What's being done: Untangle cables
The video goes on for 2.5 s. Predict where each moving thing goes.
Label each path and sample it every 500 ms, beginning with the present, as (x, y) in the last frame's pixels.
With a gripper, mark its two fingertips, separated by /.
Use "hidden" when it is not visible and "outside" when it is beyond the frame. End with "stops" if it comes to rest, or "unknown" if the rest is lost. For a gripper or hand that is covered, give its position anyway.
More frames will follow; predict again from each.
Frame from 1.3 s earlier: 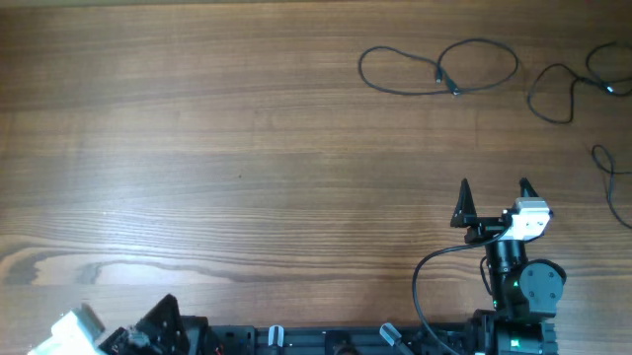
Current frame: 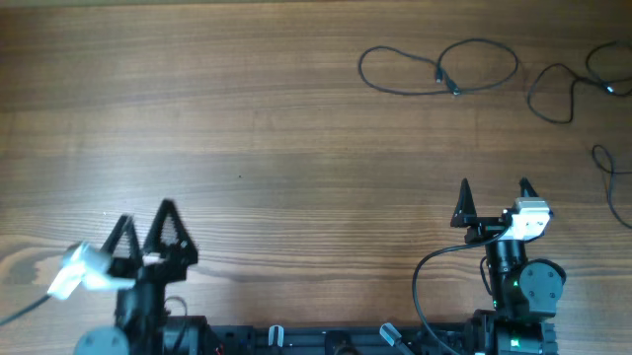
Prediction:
robot's left gripper: (130, 212)/(170, 197) (168, 189)/(213, 182) (171, 191)/(217, 186) (170, 190)/(219, 187) stops

